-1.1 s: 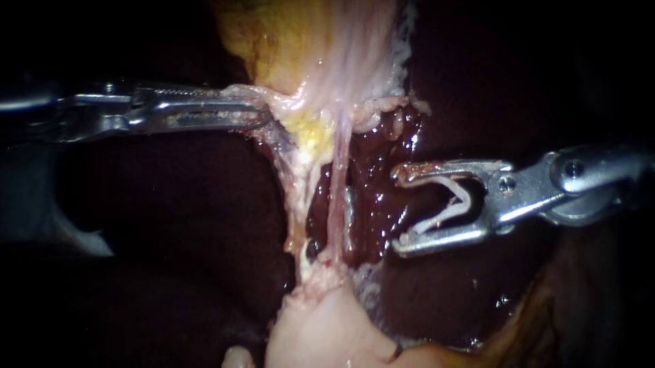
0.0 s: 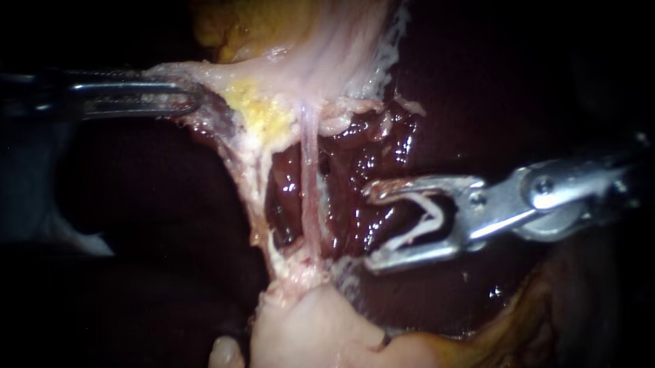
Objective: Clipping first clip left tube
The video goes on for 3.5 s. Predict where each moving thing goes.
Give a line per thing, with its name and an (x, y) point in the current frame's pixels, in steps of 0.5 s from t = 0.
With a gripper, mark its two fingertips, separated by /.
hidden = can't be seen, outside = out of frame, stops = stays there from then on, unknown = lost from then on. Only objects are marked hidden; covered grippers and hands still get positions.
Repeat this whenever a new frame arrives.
white surgical clip: (411, 223) (323, 267) (323, 238) (296, 254) (270, 270) (243, 286) (226, 302) (220, 303)
right gripper: (365, 191)/(366, 264) (286, 243)/(286, 307) (293, 216)/(288, 272) (265, 234)/(260, 288) (237, 253)/(232, 305) (209, 272)/(205, 321) (193, 294)/(188, 335) (188, 296)/(184, 318)

